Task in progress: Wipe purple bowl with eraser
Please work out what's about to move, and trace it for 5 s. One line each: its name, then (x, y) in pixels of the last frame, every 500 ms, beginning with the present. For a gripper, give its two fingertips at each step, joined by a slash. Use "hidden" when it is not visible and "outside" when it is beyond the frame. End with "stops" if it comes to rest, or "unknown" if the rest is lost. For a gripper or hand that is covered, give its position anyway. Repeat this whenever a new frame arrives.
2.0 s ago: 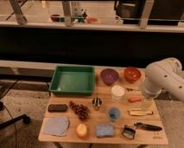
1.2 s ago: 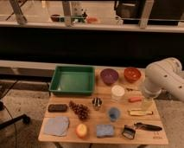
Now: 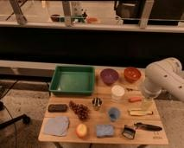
robot's right gripper: (144, 108)/(139, 87) (143, 109)/(138, 87) (128, 111)/(122, 89) (108, 113)/(102, 91) (107, 113)/(101, 91) (101, 116)/(94, 94) (79, 119)/(73, 96) (66, 122)/(62, 99) (60, 123)/(56, 102) (59, 123)/(55, 102) (57, 123)/(54, 103)

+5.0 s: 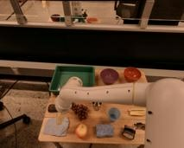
robot's right gripper: (57, 123)/(54, 103) (56, 119)/(53, 100) (56, 119)/(53, 100) (57, 117)/(54, 99) (58, 115)/(55, 98) (59, 115)/(56, 97) (59, 113)/(57, 96) (58, 108)/(57, 102) (59, 108)/(58, 105) (59, 108)/(58, 105) (60, 108)/(60, 105)

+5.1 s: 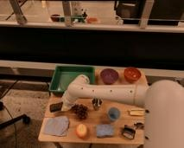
black eraser: (60, 106) (67, 100) (79, 96) (82, 96) (84, 93) (88, 87) (95, 82) (97, 79) (97, 78) (99, 77) (103, 77)
robot's right gripper: (62, 108)/(61, 104) (70, 101)/(70, 97) (85, 95)/(85, 92) (85, 95)/(85, 92) (87, 93)/(87, 90) (90, 86)/(90, 83) (98, 82)/(98, 79) (99, 79)/(99, 76) (99, 78)/(100, 75) (101, 76)/(102, 73) (105, 77)/(106, 74)

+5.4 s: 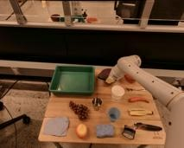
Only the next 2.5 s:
black eraser: (106, 77) (110, 77) (113, 75) (109, 74) (106, 72) (103, 71)
robot's right gripper: (108, 77)/(109, 75) (112, 77)/(113, 75) (115, 75)/(116, 73) (115, 73)/(116, 71) (109, 71)/(110, 69) (104, 71)/(106, 69)

